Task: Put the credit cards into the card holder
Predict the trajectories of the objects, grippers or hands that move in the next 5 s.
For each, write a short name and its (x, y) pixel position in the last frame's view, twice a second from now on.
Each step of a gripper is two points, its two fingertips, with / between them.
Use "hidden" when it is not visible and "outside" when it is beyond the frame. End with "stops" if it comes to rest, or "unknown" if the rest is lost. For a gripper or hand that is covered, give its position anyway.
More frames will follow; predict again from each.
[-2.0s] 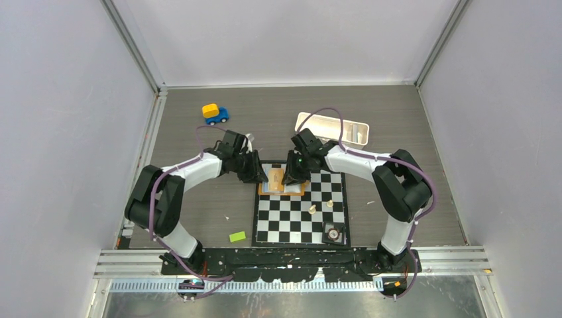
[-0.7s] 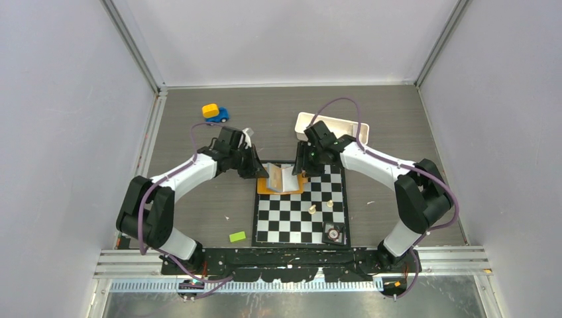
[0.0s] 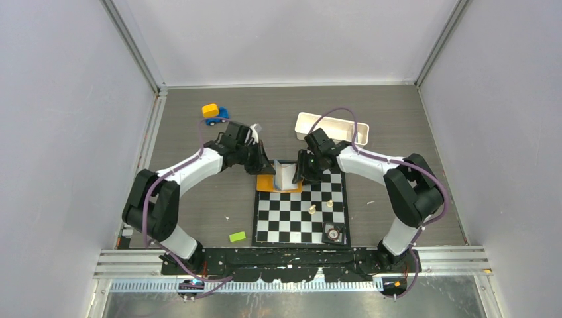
robot's left gripper: (275, 172)/(275, 172) (278, 173)/(278, 172) (278, 172)/(279, 172) (269, 172)/(270, 172) (253, 176)/(261, 175) (239, 172)/(256, 169) (226, 162)/(245, 160) stops
robot's right gripper: (293, 182)/(302, 184) (291, 182)/(299, 184) (291, 182)/(298, 183) (299, 180)/(309, 182) (322, 156)/(338, 159) (347, 134)/(363, 137) (349, 132)/(362, 133) (345, 136)/(357, 137) (347, 132)/(357, 134) stops

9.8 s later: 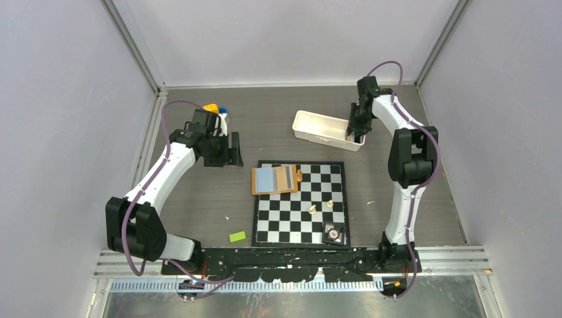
dark credit card: (357, 137) (356, 136) (355, 135) (353, 118) (309, 154) (283, 176) (281, 177) (279, 177) (278, 176) stops
robot's left gripper: (224, 165)/(242, 163) (224, 165)/(242, 163) (224, 165)/(242, 163) (232, 167)/(248, 163) (247, 177)/(263, 172) (250, 180)/(260, 177) (251, 180)/(258, 178) stops
robot's right gripper: (348, 135)/(353, 136) (349, 133)/(353, 134) (354, 133)/(354, 133) (362, 115)/(362, 115) (302, 163)/(302, 163) (287, 176)/(287, 176) (285, 176)/(285, 176) (283, 177)/(283, 177) (283, 176)/(283, 176) (280, 177)/(280, 177) (277, 177)/(283, 179)

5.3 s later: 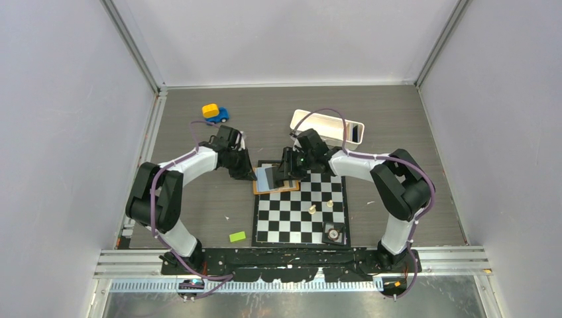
black credit card with stripe: (355, 134) (355, 134) (355, 134) (355, 134) (355, 134) (355, 134) (354, 134) (353, 134) (354, 128) (357, 122) (330, 121)
robot's left gripper: (254, 179)/(256, 178) (255, 179)/(256, 178) (253, 180)/(257, 178) (235, 166)/(253, 162) (214, 157)/(237, 157) (212, 160)/(234, 160) (212, 161)/(234, 160) (212, 161)/(235, 161) (213, 162)/(235, 161) (215, 162)/(237, 161) (245, 151)/(260, 148)
robot's right gripper: (275, 178)/(282, 179) (266, 184)/(274, 183) (277, 173)/(293, 170) (331, 134)/(349, 136) (346, 127)/(357, 129) (348, 131)/(355, 132) (343, 133)/(350, 134) (342, 129)/(349, 131) (347, 128)/(348, 128) (358, 122)/(358, 122) (328, 118)/(328, 118)

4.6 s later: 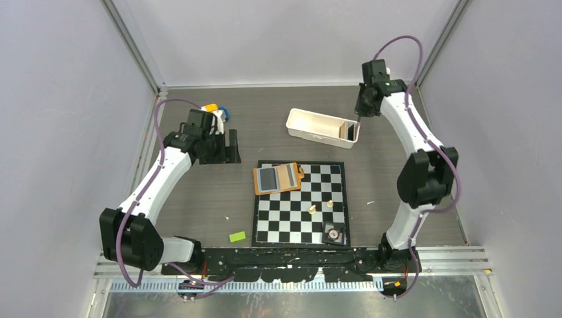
black credit card with stripe: (358, 119) (318, 121) (278, 123) (275, 137) (269, 163) (271, 179) stops
robot's left gripper: (219, 161)/(240, 160) (258, 144)/(271, 144) (270, 128)/(273, 128) (271, 134)/(271, 134) (267, 166)/(267, 166) (268, 178)/(268, 178) stops
robot's right gripper: (361, 114)/(361, 114) (307, 120)/(307, 120) (281, 118)/(281, 118) (281, 133)/(290, 132) (295, 166)/(306, 168) (294, 180)/(304, 183) (294, 181)/(297, 182) stops

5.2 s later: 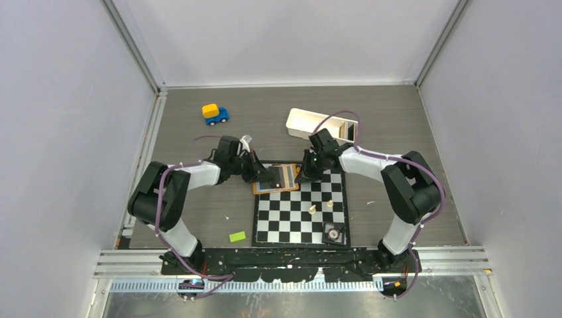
dark credit card: (266, 179) (265, 179) (265, 178) (265, 178) (265, 178) (265, 178) (265, 177) (269, 176) (270, 174) (266, 172) (263, 168)
black credit card with stripe: (275, 177) (275, 177) (275, 177) (282, 177) (284, 177) (284, 177) (284, 177) (288, 176) (287, 174) (281, 172) (276, 171)
robot's left gripper: (272, 177)/(273, 177) (264, 175)/(269, 174) (267, 177)/(272, 176) (279, 177)/(283, 176) (279, 177)/(285, 175) (249, 172)/(262, 168) (250, 182)/(255, 180) (255, 182)/(259, 180) (259, 181)/(264, 178) (255, 180)/(258, 178) (256, 170)/(257, 170)
robot's right gripper: (297, 182)/(297, 182) (297, 182)/(297, 182) (296, 181)/(297, 182) (295, 181)/(297, 182) (291, 179)/(298, 181) (293, 178)/(305, 181) (294, 178)/(305, 181) (293, 178)/(305, 181) (293, 178)/(302, 180) (289, 178)/(295, 179) (281, 180)/(287, 180)

